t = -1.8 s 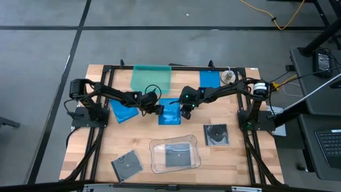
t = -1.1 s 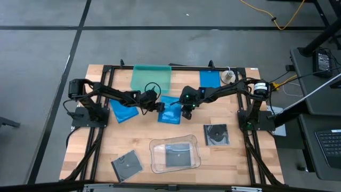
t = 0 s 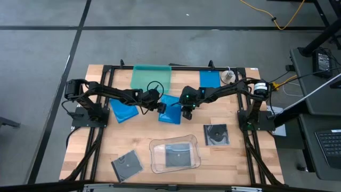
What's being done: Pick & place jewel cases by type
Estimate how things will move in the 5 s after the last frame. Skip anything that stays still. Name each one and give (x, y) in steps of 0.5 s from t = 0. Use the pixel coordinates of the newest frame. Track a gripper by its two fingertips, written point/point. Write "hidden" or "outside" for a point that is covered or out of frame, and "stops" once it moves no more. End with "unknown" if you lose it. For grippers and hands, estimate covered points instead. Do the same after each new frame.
blue plastic disc case: (170, 109) (170, 109) (162, 110) (154, 111) (146, 113) (146, 113) (146, 113) (146, 113) (146, 113) (153, 113) (161, 113)
robot's left gripper: (161, 108)/(167, 110) (162, 108)/(166, 110) (175, 102)/(179, 105) (174, 103)/(178, 106) (167, 110)/(168, 110) (168, 112)/(168, 112) (168, 97)/(169, 98) (138, 102)/(142, 104) (142, 112)/(142, 112) (156, 119)/(156, 119) (169, 112)/(169, 112)
robot's right gripper: (182, 111)/(182, 111) (182, 112)/(182, 112) (182, 112)/(182, 112) (183, 113)/(183, 113) (182, 113)/(182, 113) (182, 113)/(182, 113) (182, 112)/(182, 112) (182, 112)/(182, 112) (182, 112)/(182, 112) (183, 106)/(183, 106) (186, 101)/(186, 101)

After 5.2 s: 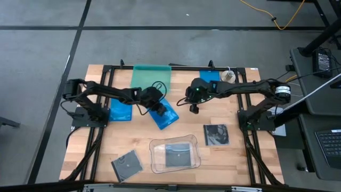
blue plastic disc case: (164, 114) (164, 114) (164, 114) (164, 114) (165, 112) (166, 111) (166, 108) (167, 105) (163, 93) (154, 74) (146, 74)
robot's left gripper: (166, 111)/(167, 111) (154, 118)/(154, 118) (147, 117)/(152, 118) (147, 115)/(152, 115) (148, 110)/(154, 110) (154, 108)/(159, 108) (161, 107)/(165, 107) (167, 105)/(167, 105) (163, 94)/(163, 94) (153, 75)/(153, 75) (146, 73)/(146, 74)
robot's right gripper: (185, 100)/(185, 100) (182, 108)/(182, 108) (179, 108)/(179, 108) (179, 108)/(179, 108) (178, 109)/(178, 109) (178, 112)/(178, 112) (179, 111)/(179, 111) (179, 111)/(179, 111) (182, 99)/(182, 99) (185, 90)/(185, 90) (185, 91)/(185, 91)

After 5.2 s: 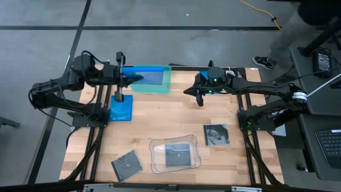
blue plastic disc case: (142, 75) (135, 81) (150, 95) (152, 95) (155, 95) (156, 84) (157, 68) (159, 68) (163, 72) (170, 76) (175, 78)
robot's left gripper: (143, 77)/(143, 77) (139, 80)/(139, 80) (149, 94)/(149, 94) (154, 101)/(154, 101) (153, 101)/(153, 101) (155, 83)/(156, 83) (157, 70)/(157, 70) (158, 68)/(158, 68) (162, 76)/(162, 76) (166, 77)/(166, 77) (173, 79)/(173, 79)
robot's right gripper: (183, 93)/(183, 93) (183, 93)/(183, 93) (190, 90)/(190, 90) (190, 91)/(190, 91) (190, 92)/(190, 91) (190, 92)/(190, 91) (189, 89)/(189, 88) (190, 84)/(190, 78) (189, 80)/(188, 74) (185, 77)/(183, 73) (184, 79)/(182, 75)

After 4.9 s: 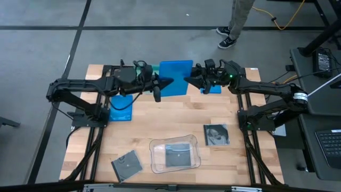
blue plastic disc case: (175, 78) (176, 78) (176, 70) (176, 66) (173, 78) (173, 88) (176, 97) (176, 97) (176, 97) (176, 97) (166, 86)
robot's left gripper: (173, 79)/(173, 80) (173, 79)/(173, 80) (146, 68)/(147, 72) (143, 68)/(144, 71) (143, 64)/(145, 67) (156, 73)/(158, 77) (162, 84)/(164, 89) (167, 93)/(169, 98) (168, 94)/(168, 96) (168, 95)/(168, 95) (163, 88)/(163, 89)
robot's right gripper: (184, 79)/(182, 74) (183, 79)/(183, 78) (184, 78)/(183, 77) (181, 57)/(181, 57) (176, 72)/(175, 71) (179, 88)/(178, 87) (180, 93)/(179, 92) (180, 94)/(179, 92) (180, 93)/(179, 92) (181, 90)/(180, 88) (195, 65)/(195, 62)

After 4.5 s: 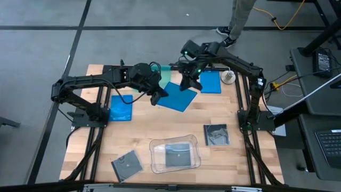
blue plastic disc case: (176, 97) (166, 86) (155, 75) (146, 70) (146, 74) (154, 77) (157, 78) (156, 79) stops
robot's left gripper: (168, 95)/(168, 95) (163, 88)/(163, 89) (149, 72)/(149, 72) (138, 67)/(138, 67) (140, 71)/(141, 71) (150, 74)/(150, 74) (150, 77)/(152, 77) (145, 77)/(149, 77) (142, 73)/(146, 73) (128, 88)/(131, 89) (123, 105)/(123, 105)
robot's right gripper: (181, 90)/(180, 88) (195, 65)/(195, 62) (203, 67)/(203, 63) (209, 77)/(210, 73) (212, 76)/(213, 73) (212, 77)/(213, 73) (212, 77)/(213, 73) (212, 77)/(213, 73) (212, 77)/(213, 73) (212, 77)/(213, 73) (207, 79)/(207, 75)

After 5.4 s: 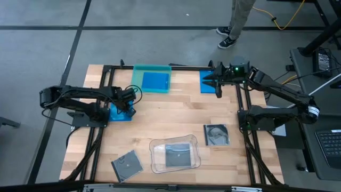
blue plastic disc case: (121, 108) (135, 111) (153, 113) (157, 112) (157, 112) (157, 112) (157, 112) (159, 112) (162, 113) stops
robot's left gripper: (128, 110)/(128, 110) (143, 113)/(143, 113) (161, 115)/(161, 115) (166, 110)/(166, 110) (143, 104)/(143, 104) (144, 110)/(144, 110) (142, 110)/(146, 110) (145, 112)/(150, 112) (154, 112)/(157, 111) (155, 112)/(159, 111) (152, 114)/(156, 113)
robot's right gripper: (202, 82)/(202, 79) (199, 82)/(199, 79) (199, 84)/(199, 81) (200, 86)/(200, 83) (186, 100)/(186, 99) (180, 108)/(180, 108) (177, 110)/(177, 110) stops

